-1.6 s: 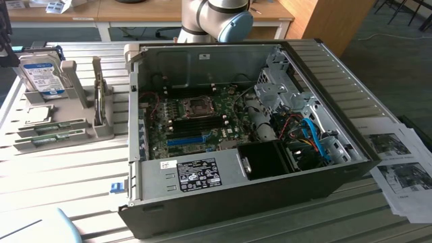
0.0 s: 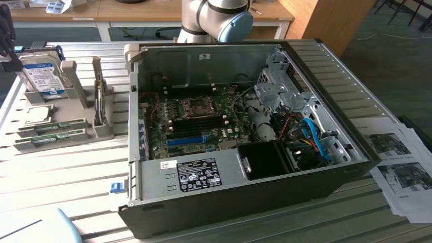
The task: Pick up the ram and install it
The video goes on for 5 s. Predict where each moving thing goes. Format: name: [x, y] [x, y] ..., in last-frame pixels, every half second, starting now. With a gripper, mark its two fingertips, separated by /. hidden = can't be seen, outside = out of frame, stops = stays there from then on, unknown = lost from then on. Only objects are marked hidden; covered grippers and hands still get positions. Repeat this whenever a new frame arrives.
black two-finger robot gripper: [13, 71]/[14, 70] [15, 72]/[15, 71] [16, 74]/[16, 73] [17, 75]/[18, 74] [18, 77]/[19, 76] [19, 79]/[20, 78] [20, 81]/[21, 80] [22, 83]/[22, 82] [23, 85]/[24, 84] [24, 87]/[25, 86] [26, 89]/[27, 88]

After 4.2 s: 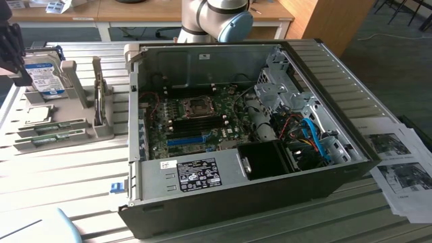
black two-finger robot gripper: [24, 86]/[24, 84] [25, 88]/[26, 86] [26, 90]/[27, 88] [28, 92]/[28, 90] [29, 94]/[30, 92] [30, 96]/[31, 94] [31, 97]/[32, 96] [33, 99]/[33, 98] [34, 101]/[34, 99] [35, 102]/[35, 101] [36, 104]/[37, 103]

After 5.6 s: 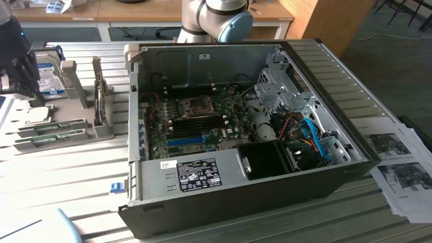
black two-finger robot gripper: [38, 107]/[38, 105] [39, 109]/[40, 107] [41, 111]/[42, 109] [43, 113]/[43, 111] [44, 115]/[45, 114] [45, 117]/[46, 116] [46, 119]/[47, 118] [48, 121]/[49, 120] stops

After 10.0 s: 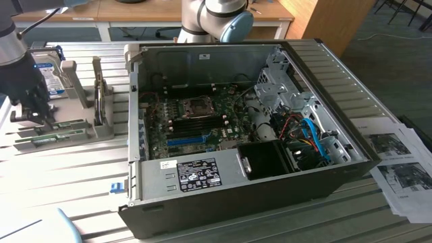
black two-finger robot gripper: [46, 131]/[49, 123] [46, 132]/[49, 124] [46, 133]/[49, 125] [47, 134]/[50, 126] [48, 136]/[51, 127] [49, 137]/[52, 128] [50, 138]/[53, 130] [51, 138]/[54, 130] stops

